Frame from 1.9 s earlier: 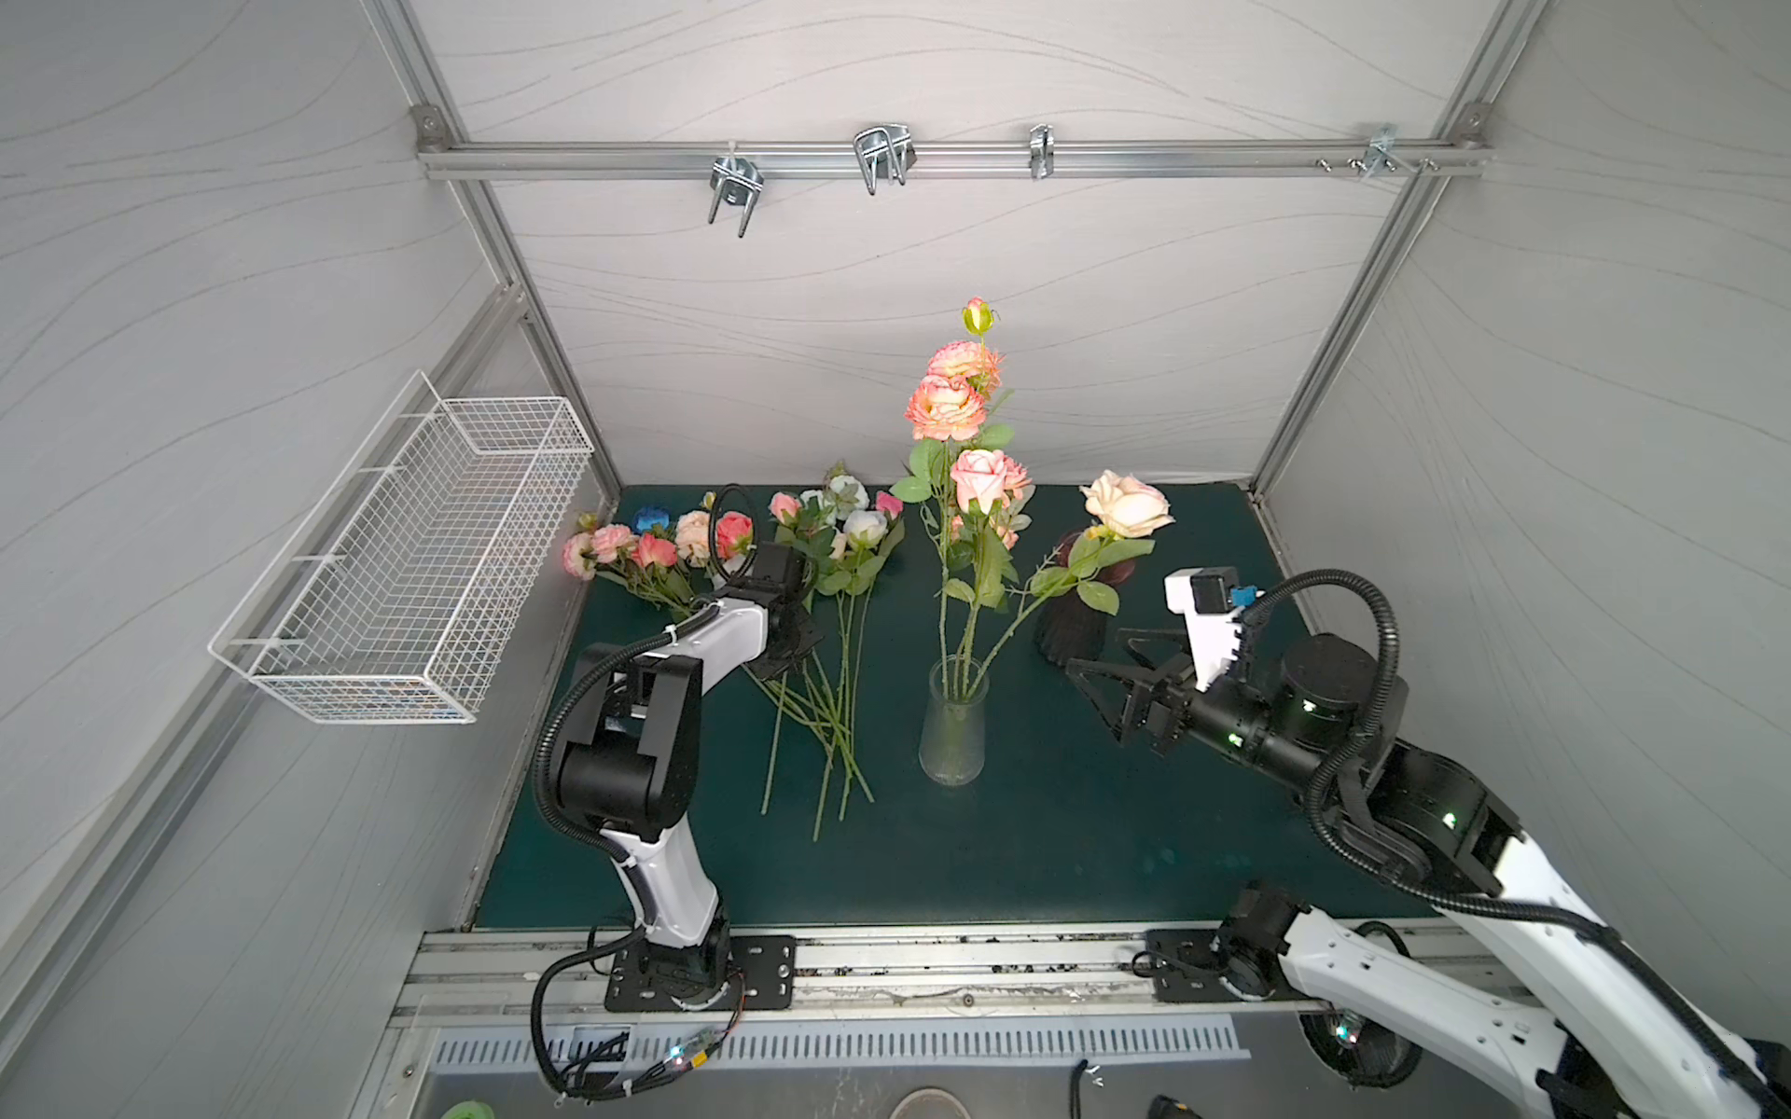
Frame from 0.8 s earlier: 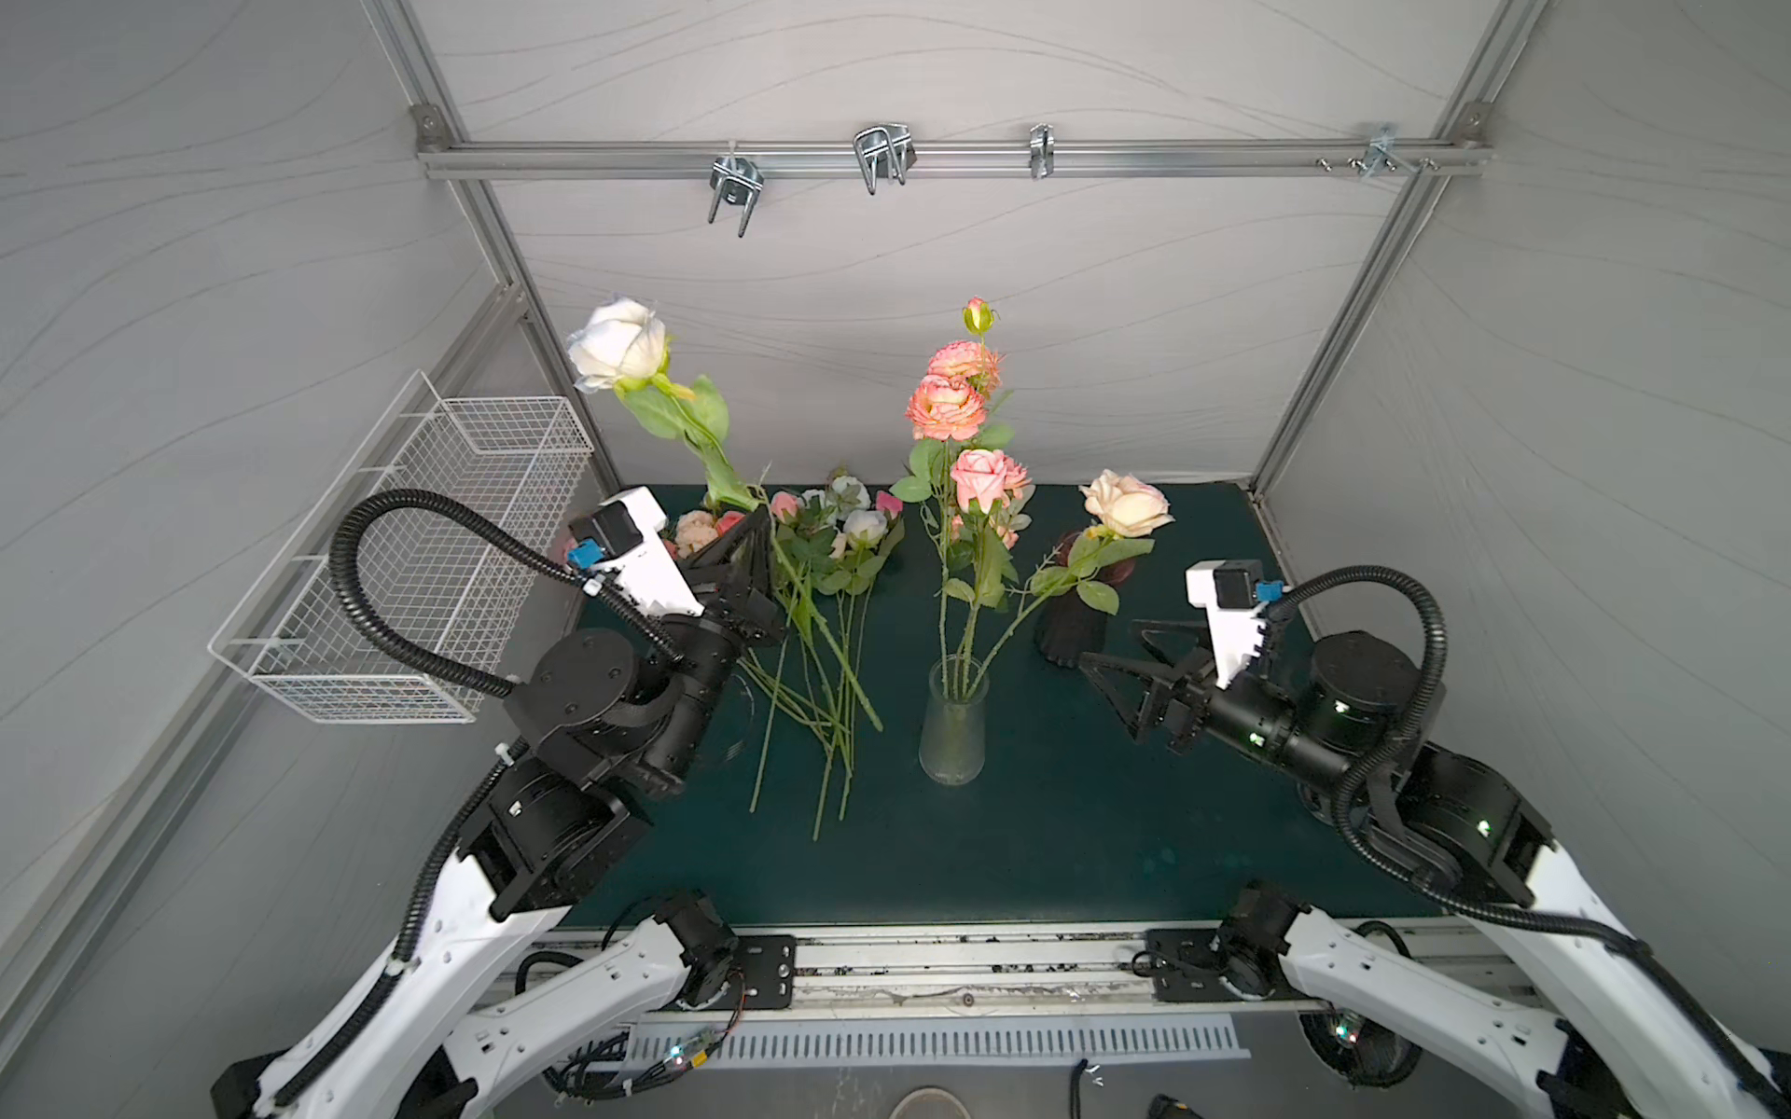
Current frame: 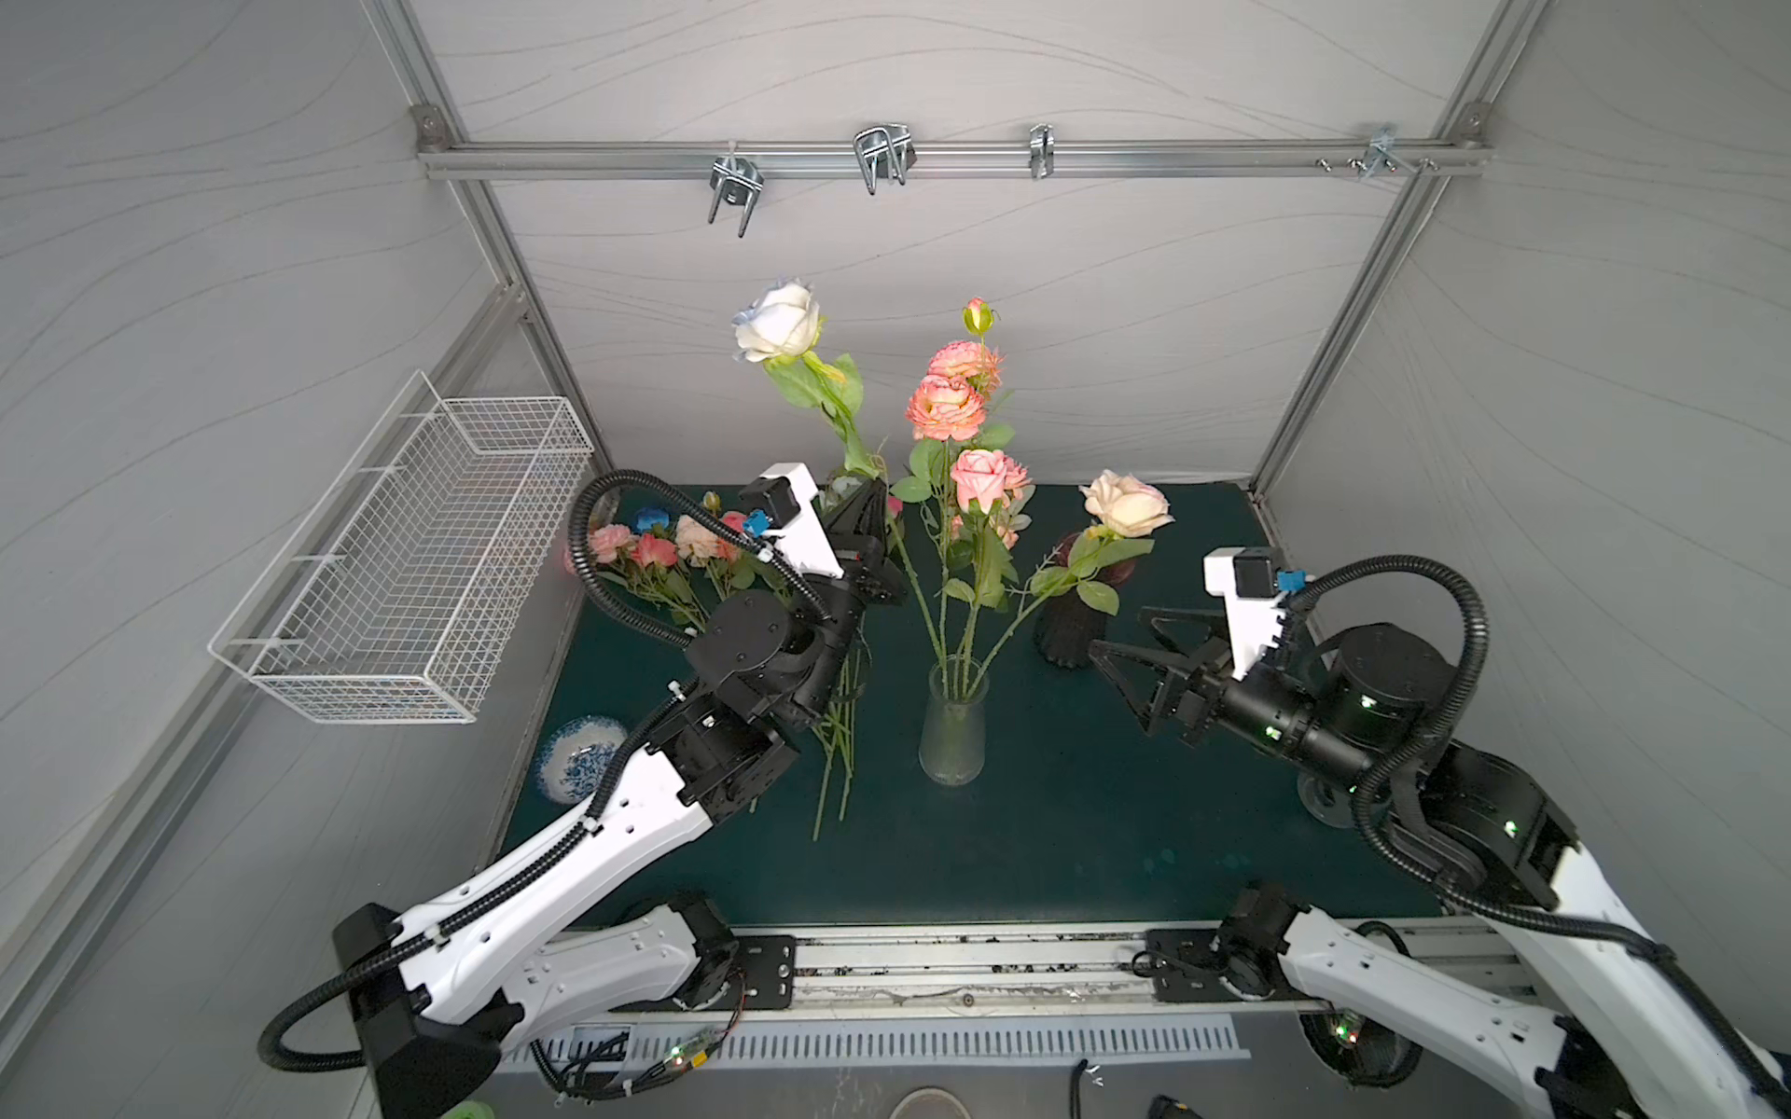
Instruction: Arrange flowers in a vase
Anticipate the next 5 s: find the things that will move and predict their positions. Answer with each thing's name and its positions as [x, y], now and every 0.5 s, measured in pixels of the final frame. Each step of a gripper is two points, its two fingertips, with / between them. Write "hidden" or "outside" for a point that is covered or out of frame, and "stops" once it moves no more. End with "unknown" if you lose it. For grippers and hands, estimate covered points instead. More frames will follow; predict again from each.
white rose with stem: [837, 434] [879, 478] [894, 555] [901, 590] stops
light blue peony spray: [825, 582] [825, 582] [825, 582] [825, 582] [825, 582] [825, 582] [810, 582] [743, 553] [671, 428] [819, 360] [923, 379]
left gripper: [870, 484]/[882, 481] [895, 532]/[907, 529] [880, 572]/[903, 571] [824, 600]/[861, 606] [744, 606]/[785, 628] [766, 636]/[803, 643] [780, 648]/[798, 651] [774, 613]/[786, 614] [733, 592]/[744, 590] [818, 649]/[823, 655] [881, 706]/[884, 717]
right gripper: [1089, 646]/[1142, 610] [1089, 646]/[1142, 610] [1083, 650]/[1136, 614] [1082, 653]/[1135, 617] [1090, 659]/[1143, 623] [1091, 660]/[1145, 624] [1103, 665]/[1156, 628] [1110, 668]/[1163, 632] [1103, 669]/[1156, 632] [988, 691]/[1021, 621] [928, 667]/[952, 596]

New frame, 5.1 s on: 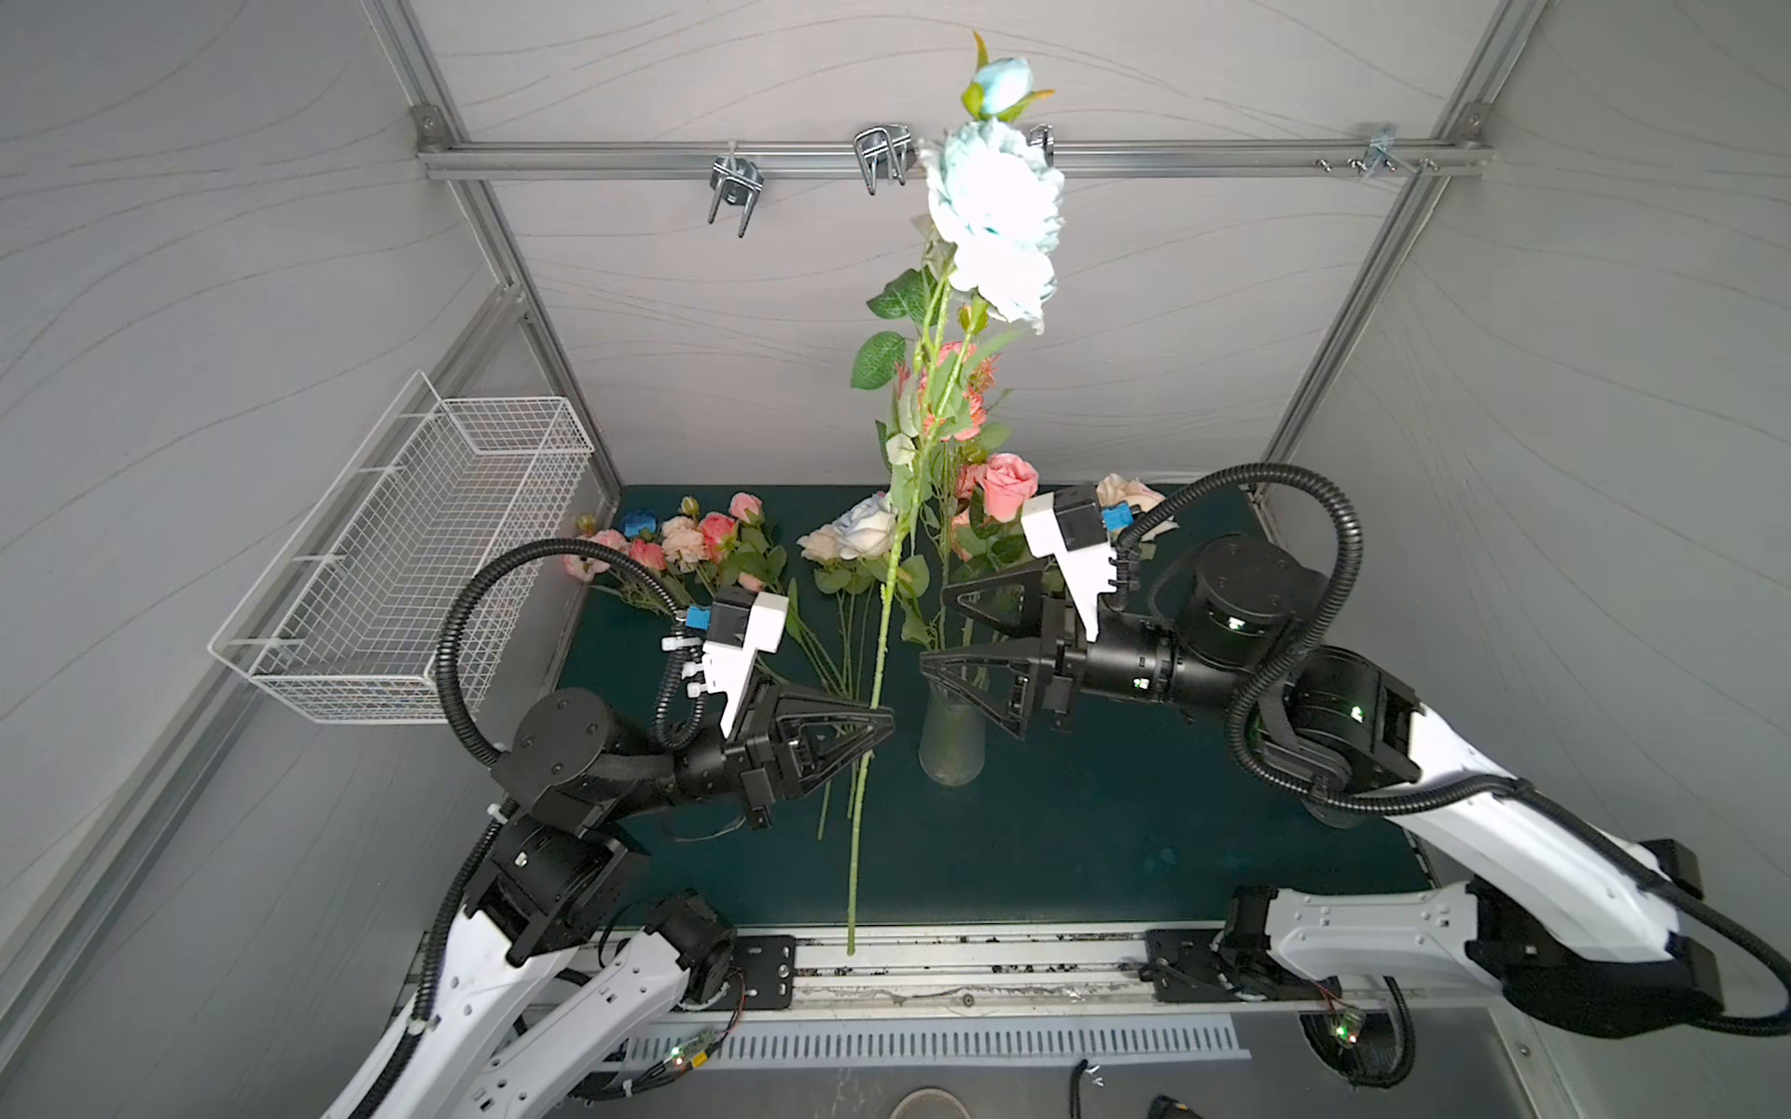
light blue peony spray: [937, 386] [1061, 470] [1091, 428] [1095, 378] [1009, 415] [956, 500] [954, 530] [939, 564] [893, 622] [853, 660] [831, 676]
left gripper: [890, 716]/[893, 727] [957, 753]/[957, 764] [864, 693]/[904, 735] [749, 675]/[817, 690] [736, 677]/[812, 694] [737, 677]/[812, 694] [739, 677]/[812, 694] [740, 678]/[814, 695] [743, 678]/[819, 692] [733, 682]/[799, 695] [711, 691]/[760, 707]
right gripper: [921, 660]/[943, 590] [932, 629]/[940, 615] [993, 589]/[1000, 578] [1029, 522]/[1037, 512] [989, 533]/[997, 524] [968, 601]/[977, 592] [968, 633]/[977, 622] [955, 648]/[974, 629] [956, 656]/[990, 620] [979, 662]/[1017, 618] [1004, 672]/[1036, 627]

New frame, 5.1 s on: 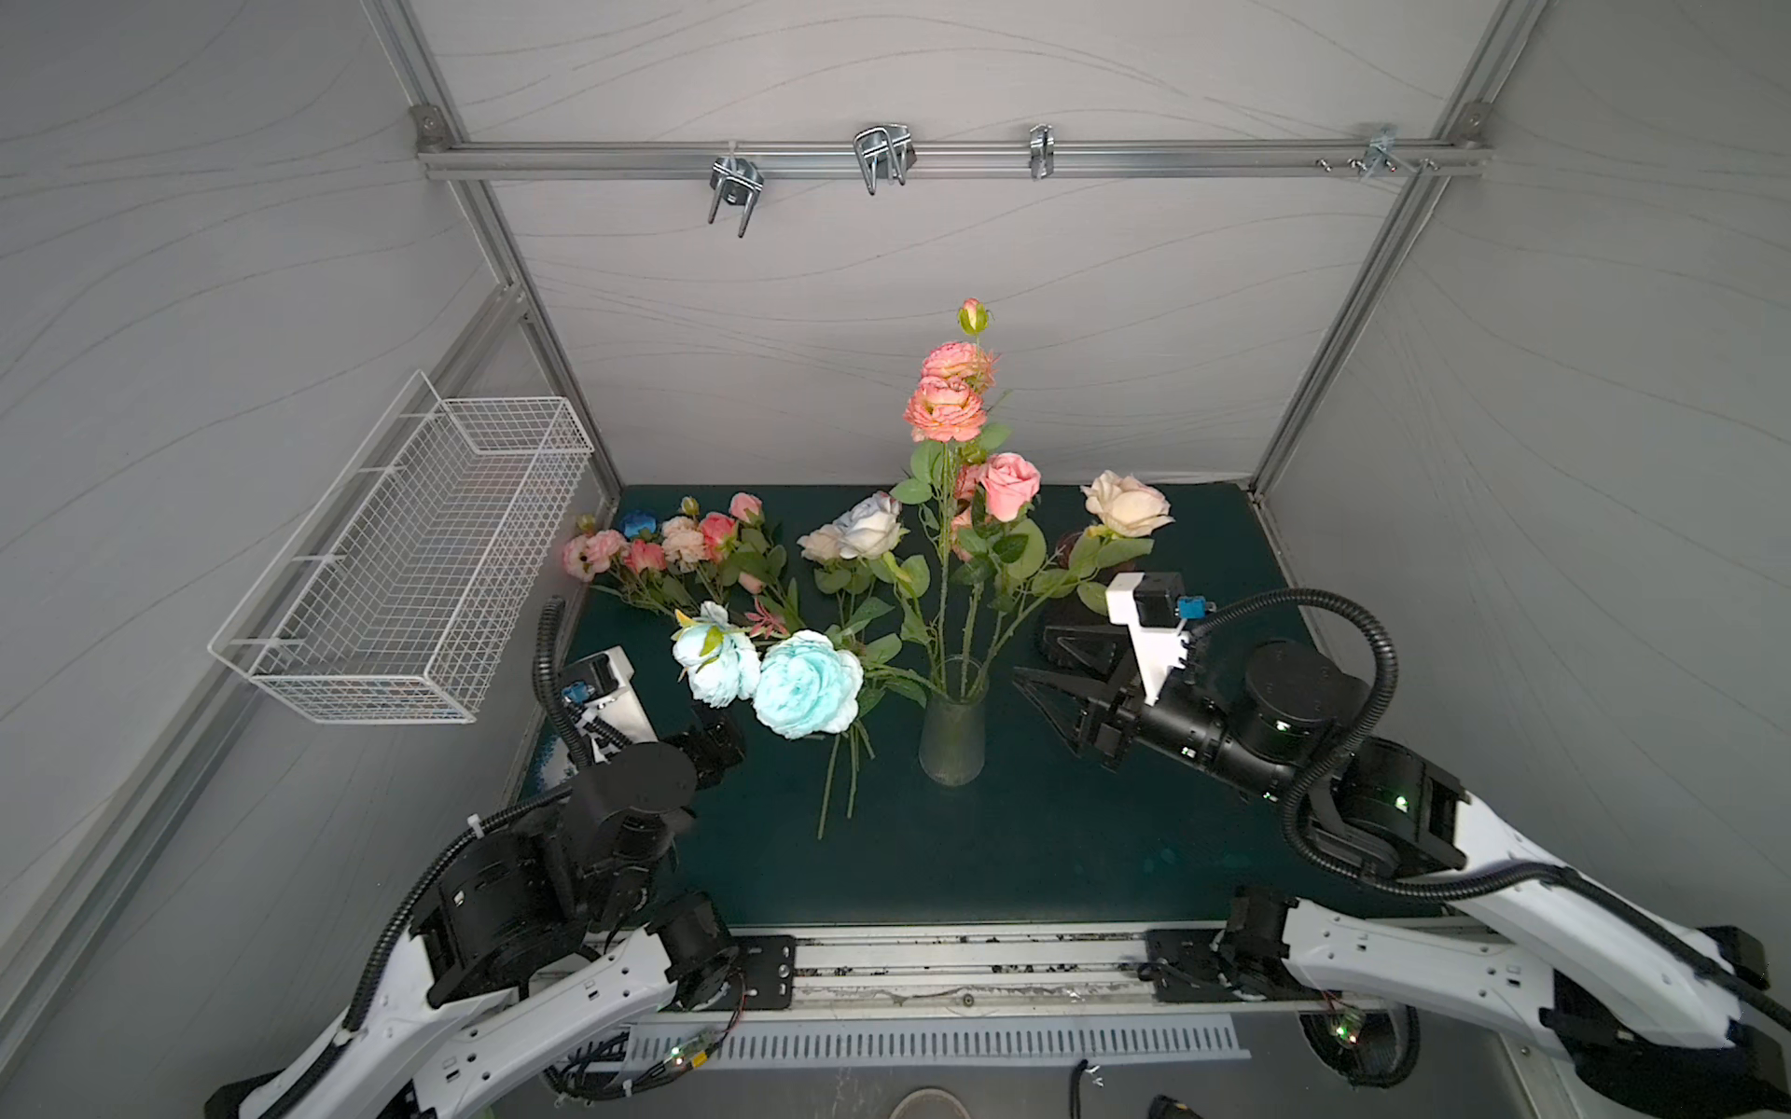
peach peony spray: [716, 596] [716, 596] [716, 596] [716, 596] [711, 593] [678, 550] [648, 446] [626, 318] [673, 239] [786, 240] [821, 245]
left gripper: [705, 694]/[750, 711] [684, 679]/[729, 700] [696, 661]/[743, 676] [686, 605]/[728, 605] [701, 600]/[723, 600] [702, 588]/[713, 588] [690, 521]/[702, 523] [675, 424]/[688, 429] [706, 380]/[718, 388] [780, 403]/[789, 415] [784, 399]/[821, 423]
right gripper: [1010, 674]/[1041, 629] [1040, 675]/[1074, 630] [1081, 680]/[1114, 633] [1115, 682]/[1147, 637] [1107, 677]/[1145, 634] [1103, 674]/[1142, 632] [1071, 654]/[1110, 599] [1019, 619]/[1056, 545] [921, 551]/[956, 465] [801, 437]/[840, 363] [776, 364]/[807, 326]

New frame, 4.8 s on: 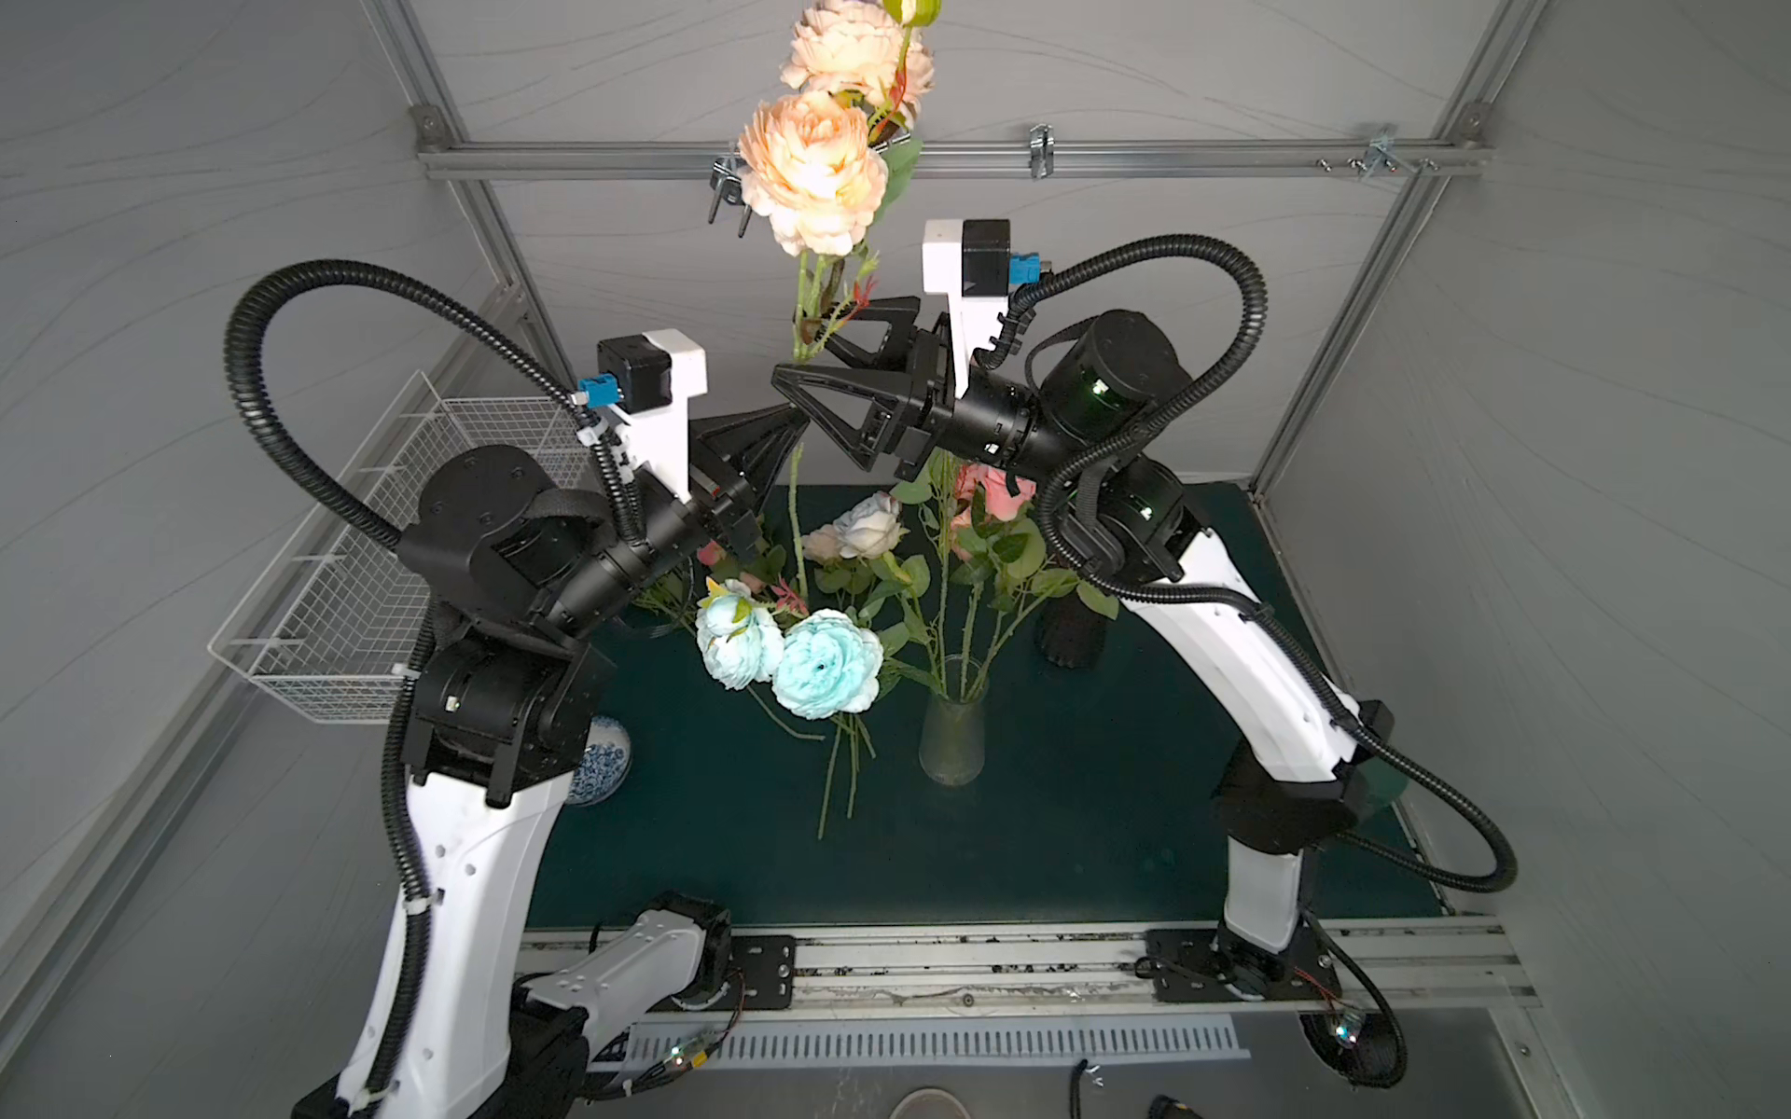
peach peony spray: [820, 243] [833, 242] [995, 185] [1296, 196] [1412, 336] [1170, 403] [1051, 417] [982, 490] [1001, 576] [1021, 593] [1067, 600]
left gripper: [800, 408]/[809, 420] [754, 386]/[831, 427] [641, 388]/[752, 407] [598, 418]/[707, 416] [537, 486]/[639, 453] [513, 561]/[608, 522] [501, 634]/[589, 591] [520, 669]/[599, 621] [588, 685]/[655, 654] [632, 690]/[693, 669] [671, 687]/[729, 684]
right gripper: [772, 375]/[820, 316] [790, 343]/[799, 331] [929, 241]/[945, 225] [1183, 230]/[1207, 211] [1233, 407]/[1252, 389] [1077, 469]/[1089, 458] [1000, 465]/[1012, 456] [966, 526]/[974, 518] [972, 608]/[981, 599] [976, 649]/[996, 625] [1011, 666]/[1046, 632]

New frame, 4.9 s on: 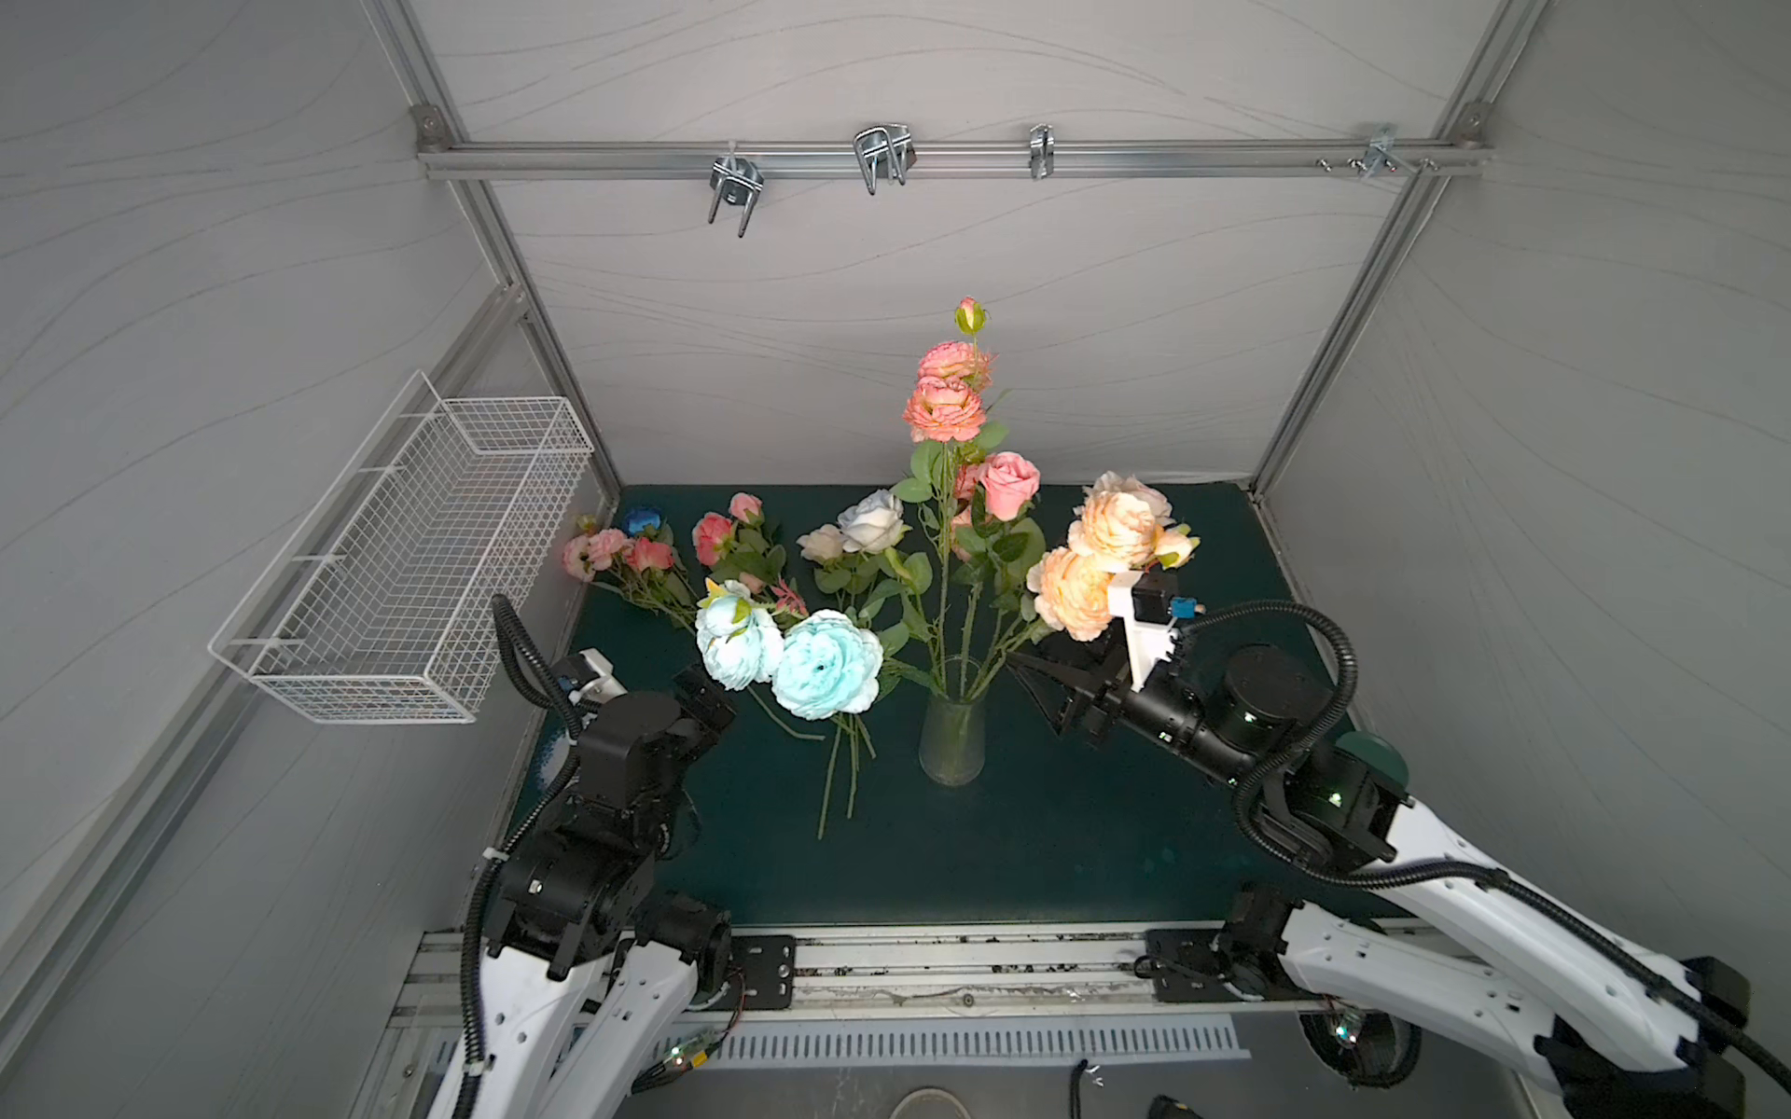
coral pink rose with stem: [708, 624] [708, 624] [708, 624] [708, 624] [708, 624] [708, 624] [708, 624] [707, 622] [693, 595] [604, 422] [693, 229]
left gripper: [666, 685]/[725, 680] [691, 691]/[744, 699] [691, 705]/[747, 711] [700, 677]/[749, 683] [708, 649]/[750, 655] [725, 663]/[742, 666] [743, 693]/[756, 694] [736, 689]/[747, 689] [706, 650]/[717, 650] [627, 529]/[638, 529] [678, 433]/[692, 442]
right gripper: [1007, 660]/[1041, 629] [1027, 688]/[1063, 641] [1069, 705]/[1108, 660] [1091, 711]/[1132, 664] [1114, 716]/[1156, 669] [1114, 713]/[1159, 666] [1114, 711]/[1159, 664] [1112, 708]/[1157, 662] [1109, 704]/[1156, 659] [1111, 694]/[1159, 646] [1032, 591]/[1058, 506]

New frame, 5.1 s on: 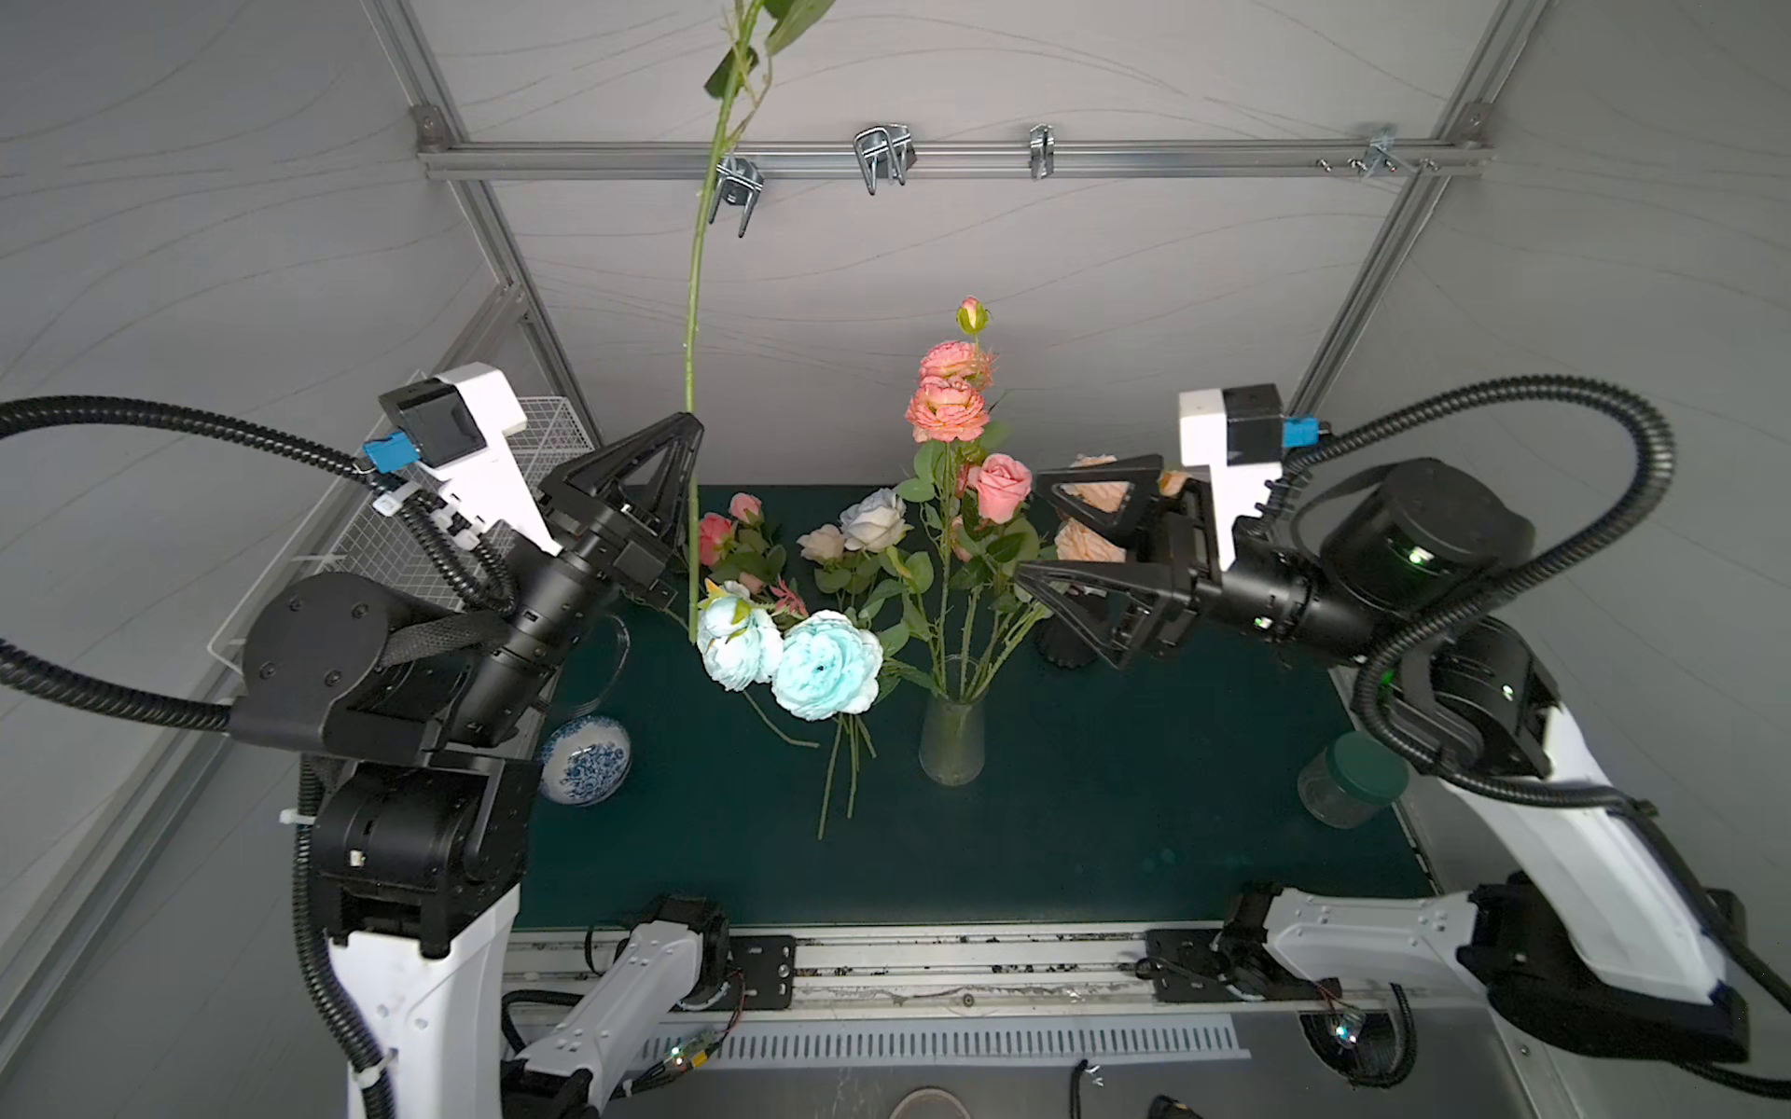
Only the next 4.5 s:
coral pink rose with stem: [711, 190] [847, 171] [996, 161] [1128, 160] [1461, 215] [1458, 422] [1166, 480] [1045, 531] [1037, 577] [1030, 622]
left gripper: [688, 414]/[702, 425] [740, 467]/[753, 481] [773, 472]/[791, 495] [729, 444]/[793, 503] [654, 453]/[738, 486] [589, 533]/[676, 522] [560, 606]/[643, 573] [554, 637]/[634, 595] [562, 640]/[642, 599] [570, 642]/[649, 603]
right gripper: [1016, 571]/[1038, 478] [821, 455]/[827, 364] [797, 412]/[796, 363] [862, 363]/[872, 343] [1151, 301]/[1172, 280] [1138, 535]/[1152, 524] [1009, 558]/[1019, 549] [955, 591]/[966, 581] [953, 631]/[966, 616] [950, 670]/[966, 652]

